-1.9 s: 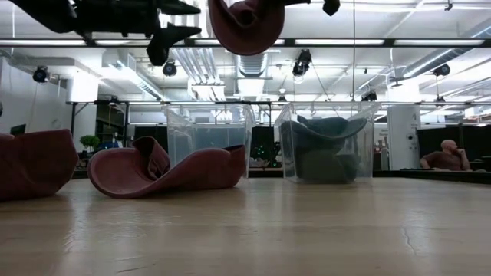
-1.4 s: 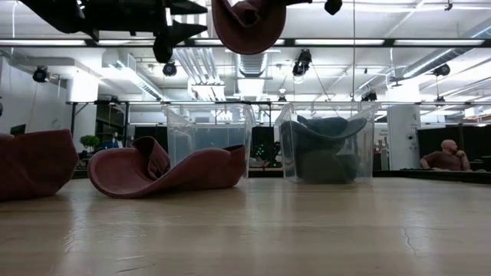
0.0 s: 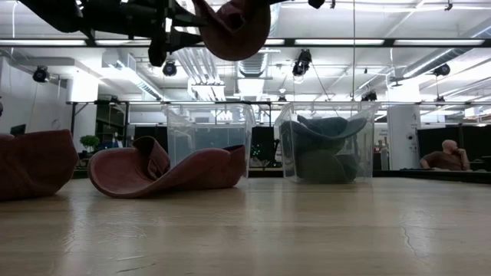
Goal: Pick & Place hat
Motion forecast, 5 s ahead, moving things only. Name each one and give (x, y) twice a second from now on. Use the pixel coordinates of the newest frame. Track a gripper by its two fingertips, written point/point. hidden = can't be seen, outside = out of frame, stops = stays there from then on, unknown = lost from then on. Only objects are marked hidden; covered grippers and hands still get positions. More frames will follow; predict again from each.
dusty red cap: (232, 24) (229, 24) (218, 22) (219, 25) (216, 41) (215, 61) (216, 83) (216, 99) (217, 108) (217, 116) (219, 118)
robot's left gripper: (196, 31)/(197, 18) (194, 36)/(197, 24) (200, 28)/(202, 14) (206, 27)/(206, 26) (204, 38)/(205, 37) (201, 56)/(201, 56) (205, 82)/(206, 82) (206, 99)/(206, 99) (207, 115)/(208, 114) stops
robot's right gripper: (259, 5)/(259, 5) (256, 1)/(256, 1) (244, 1)/(245, 1) outside/(243, 1) (257, 18)/(265, 22) (271, 10)/(279, 13) outside outside outside/(299, 0) stops

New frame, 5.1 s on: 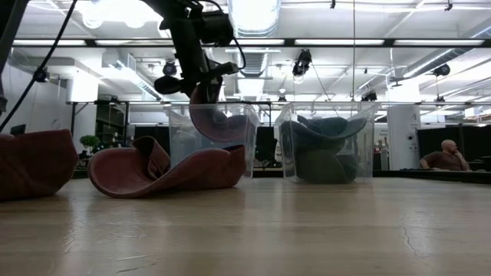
dusty red cap: (219, 118) (213, 159) stops
dusty red cap: (166, 169) (166, 169) (166, 169) (166, 169) (166, 169) (166, 169) (166, 169) (167, 169) (167, 170) (167, 170) (173, 150)
robot's left gripper: (211, 115)/(212, 115) (205, 117)/(215, 113) (202, 78)/(212, 73) (152, 39)/(160, 32) (117, 82)/(128, 67) (113, 109)/(126, 96) (118, 126)/(131, 114) (125, 135)/(139, 123) (133, 152)/(147, 140) (138, 181)/(153, 171) (150, 173)/(151, 172)
robot's right gripper: outside outside outside outside outside outside/(325, 0) stops

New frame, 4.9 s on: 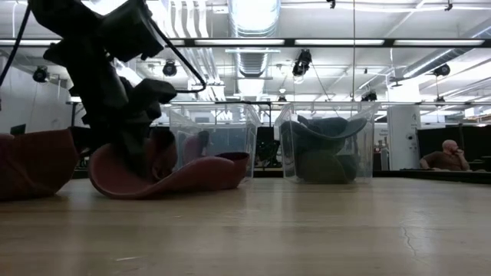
dusty red cap: (213, 158) (213, 158) (213, 158) (213, 158) (217, 159) (222, 159) stops
dusty red cap: (167, 169) (194, 74) (209, 29) (218, 74) (220, 109) (222, 125) (222, 130) (222, 143) stops
robot's left gripper: (149, 178)/(151, 177) (164, 91)/(164, 91) (187, 15)/(187, 15) (199, 77)/(199, 77) (208, 119)/(208, 119) (208, 122)/(209, 122) (208, 120)/(216, 114) (212, 93)/(224, 83) (157, 46)/(168, 29) (66, 53)/(89, 36) outside

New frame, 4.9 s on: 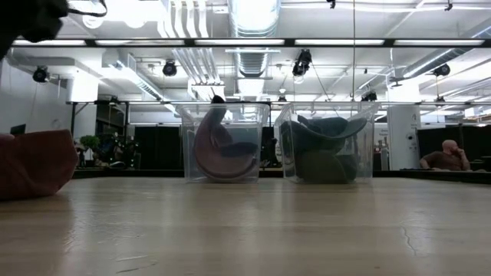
dusty red cap: (32, 165) (32, 165) (32, 165) (41, 168) (50, 172) (82, 131) (150, 24) (197, 20) (222, 78) (227, 122) (225, 133)
robot's left gripper: outside outside outside outside outside outside (115, 12)/(115, 12) (174, 0)/(174, 0) (210, 64)/(210, 64) (215, 123)/(215, 123) (215, 130)/(216, 129)

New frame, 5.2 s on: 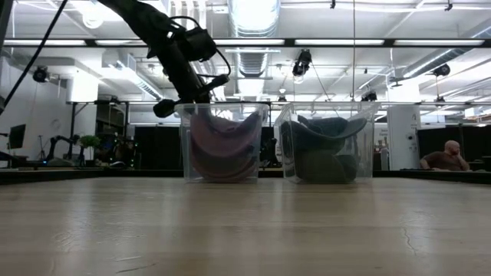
robot's left gripper: (214, 126)/(215, 125) (213, 126)/(217, 123) (212, 124)/(223, 116) (217, 116)/(228, 107) (218, 116)/(228, 107) (220, 115)/(235, 102) (214, 105)/(230, 91) (220, 78)/(234, 65) (222, 124)/(239, 115) (228, 105)/(243, 94) (200, 60)/(213, 46)

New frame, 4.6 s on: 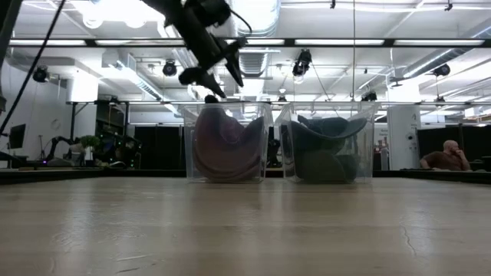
robot's left gripper: (227, 97)/(242, 85) (191, 52)/(203, 37) (161, 26)/outside (137, 48)/(131, 21) (127, 75)/(119, 50) (127, 94)/(121, 71) (127, 93)/(120, 74) stops
robot's right gripper: outside outside (357, 8)/(359, 14) (370, 21)/(371, 28) (380, 37)/(381, 45) (380, 73)/(381, 79) (374, 82)/(372, 89) (375, 87)/(372, 93) stops

